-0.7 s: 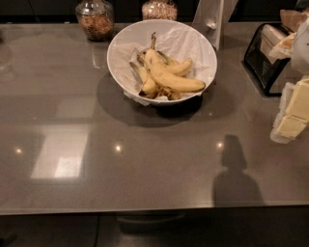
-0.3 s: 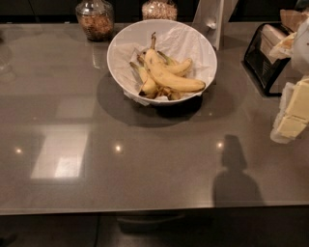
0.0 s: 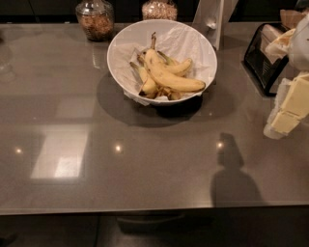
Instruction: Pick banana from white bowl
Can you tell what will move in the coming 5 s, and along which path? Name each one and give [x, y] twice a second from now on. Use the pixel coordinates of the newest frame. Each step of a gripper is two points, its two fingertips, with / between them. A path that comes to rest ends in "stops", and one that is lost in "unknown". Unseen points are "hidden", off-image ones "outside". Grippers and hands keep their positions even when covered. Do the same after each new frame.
robot gripper with yellow fingers: [270, 134]/[267, 50] [244, 121]/[247, 45] [214, 99]/[225, 37] [212, 98]/[224, 37] [198, 93]/[214, 32] [181, 88]/[200, 31] [170, 86]/[186, 40] [159, 84]/[173, 49] [155, 85]/[168, 55] [155, 88]/[169, 59] [158, 90]/[172, 64]

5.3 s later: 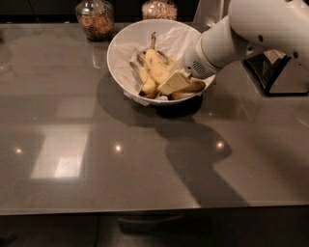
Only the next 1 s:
robot gripper with yellow fingers: [161, 91]/[172, 68] [164, 88]/[173, 70] [166, 86]/[175, 68]

